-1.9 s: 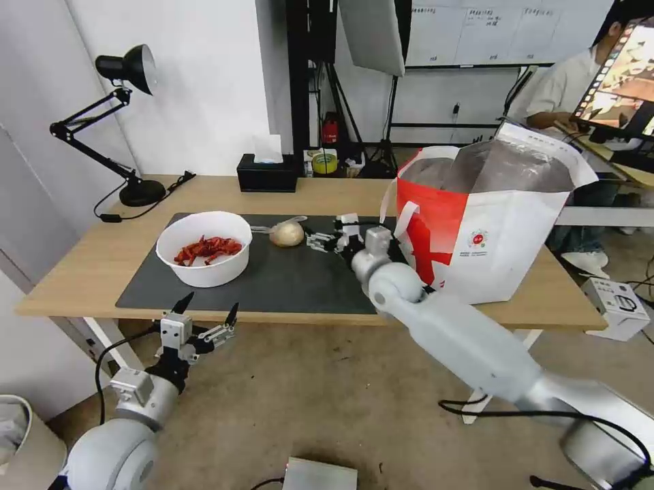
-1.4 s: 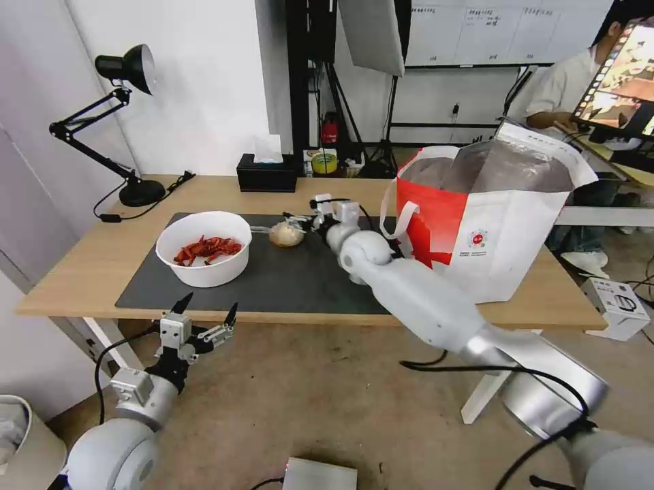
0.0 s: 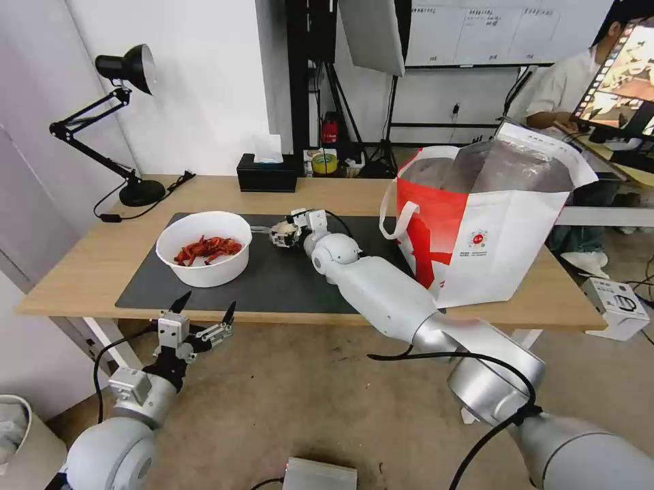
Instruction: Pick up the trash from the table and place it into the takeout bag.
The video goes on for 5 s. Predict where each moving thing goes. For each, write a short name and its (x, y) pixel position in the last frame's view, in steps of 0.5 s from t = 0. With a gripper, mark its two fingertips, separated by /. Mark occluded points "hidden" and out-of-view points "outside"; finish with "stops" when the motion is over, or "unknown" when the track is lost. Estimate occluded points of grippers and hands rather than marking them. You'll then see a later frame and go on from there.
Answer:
plastic-wrapped food scrap: (285, 234) (282, 232) (292, 205) (317, 145) (400, 137) (458, 161) hidden hidden hidden hidden hidden
robot's left gripper: (189, 294)/(235, 304) (189, 293)/(235, 303) (190, 293)/(236, 303) (180, 293)/(229, 301) (184, 293)/(233, 302) (188, 289)/(238, 300) (192, 288)/(242, 299) (195, 287)/(245, 298) (197, 283)/(247, 295) (191, 287)/(241, 297) (191, 290)/(240, 299)
robot's right gripper: (302, 226)/(275, 233) (293, 229)/(284, 231) (291, 213)/(290, 214) (315, 140)/(314, 140) (412, 130)/(411, 130) (475, 154)/(474, 154) (500, 173)/(498, 173) (520, 169)/(491, 169) (453, 141)/(410, 153) (411, 224)/(372, 242) (434, 279)/(393, 292)

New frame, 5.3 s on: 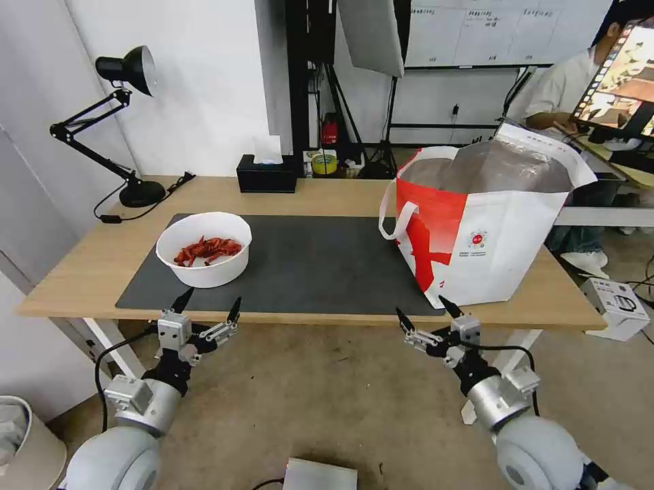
white bowl with crayfish shells: (204, 249) (204, 249) (204, 249) (204, 249) (204, 249) (204, 249) (204, 249) (204, 249) (204, 249) (209, 250) (235, 232)
robot's left gripper: (191, 290)/(240, 299) (191, 290)/(240, 299) (176, 270)/(226, 278) (145, 226)/(194, 230) (141, 234)/(185, 233) (139, 242)/(182, 239) (138, 255)/(180, 247) (143, 265)/(184, 253) (160, 264)/(184, 256) (173, 261)/(176, 260) (191, 232)/(191, 232)

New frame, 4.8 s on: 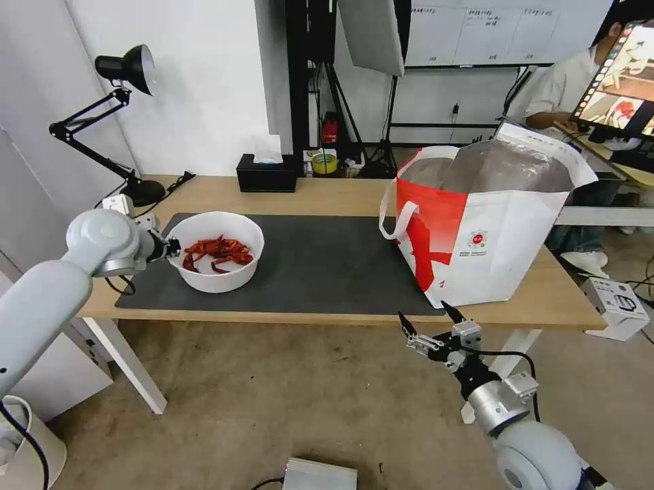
white bowl with crayfish shells: (215, 251) (265, 203) (351, 131) (416, 114) (451, 119) (453, 137) (467, 160) (474, 199) hidden hidden hidden
robot's left gripper: (178, 251)/(178, 251) (228, 189)/(229, 189) (305, 118)/(306, 118) (362, 109)/(362, 109) (406, 113)/(407, 113) (403, 127)/(404, 127) (420, 143)/(420, 143) (423, 180)/(423, 180) (415, 170)/(440, 175) (358, 111)/(407, 120) (202, 202)/(248, 211)

